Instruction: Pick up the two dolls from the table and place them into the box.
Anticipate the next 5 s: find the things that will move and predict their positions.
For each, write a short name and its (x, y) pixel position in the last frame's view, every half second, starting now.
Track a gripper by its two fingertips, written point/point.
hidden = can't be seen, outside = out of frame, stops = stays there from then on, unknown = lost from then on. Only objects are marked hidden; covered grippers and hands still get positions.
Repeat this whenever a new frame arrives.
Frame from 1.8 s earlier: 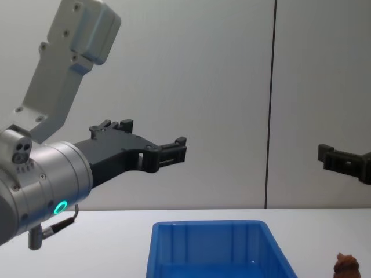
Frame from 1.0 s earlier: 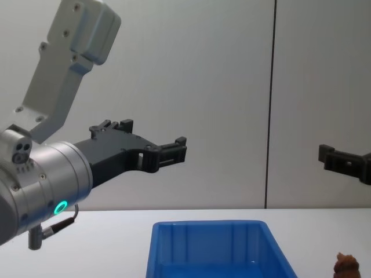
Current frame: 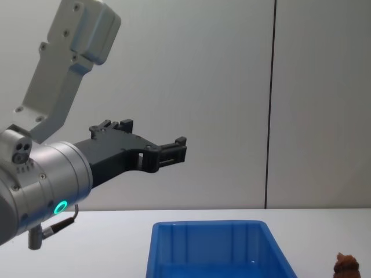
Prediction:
pink toy pig: hidden hidden hidden hidden hidden hidden hidden hidden (334, 163) (270, 180) (243, 250)
robot's right gripper: outside outside outside outside outside outside outside outside (324, 179)/(342, 174) (262, 197)/(278, 192) (236, 237)/(256, 229)

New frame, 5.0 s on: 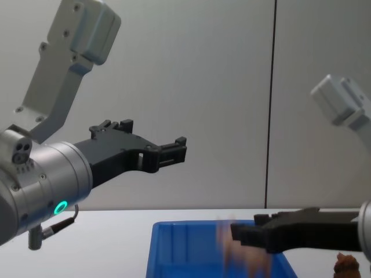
brown toy lion: (347, 272) (347, 272) (347, 272) (347, 272) (347, 272) (347, 272) (347, 272) (346, 272) (335, 248) (321, 218) (286, 190)
robot's right gripper: (236, 237)/(256, 229) (221, 243)/(259, 226) (241, 220)/(284, 207) (298, 233)/(346, 223) (336, 257)/outside (335, 273)/outside outside outside (325, 272)/(346, 272) (311, 222)/(331, 220) (264, 171)/(282, 170)

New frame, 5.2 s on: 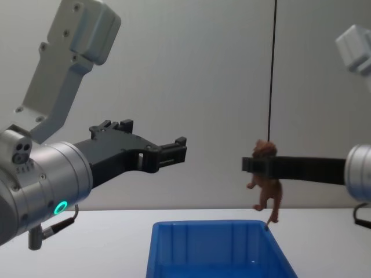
brown toy lion: (267, 179) (241, 253) (239, 269) stops
robot's left gripper: (129, 126)/(179, 144) (129, 126)/(179, 144) (129, 126)/(179, 144) (129, 126)/(179, 144) (129, 126)/(179, 144) (125, 131)/(175, 148) (92, 159)/(143, 174) (60, 208)/(114, 219) (53, 250)/(107, 260) outside outside
robot's right gripper: (246, 169)/(264, 169) (224, 195)/(247, 193) (213, 208)/(253, 203) (247, 194)/(289, 189) (296, 196)/(340, 191) (313, 199)/(358, 193) (319, 200)/(364, 194) stops

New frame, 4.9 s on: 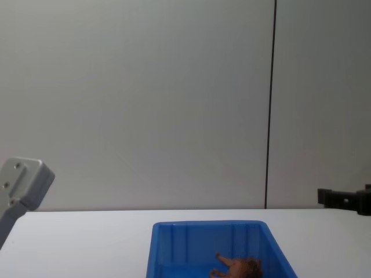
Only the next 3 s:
round blue toy: hidden hidden hidden (78, 265) (99, 207) (141, 177) (185, 178)
robot's left gripper: outside outside outside (63, 272)/(84, 277) (83, 201)/(99, 206) (133, 168)/(144, 173) (184, 178)/(191, 181)

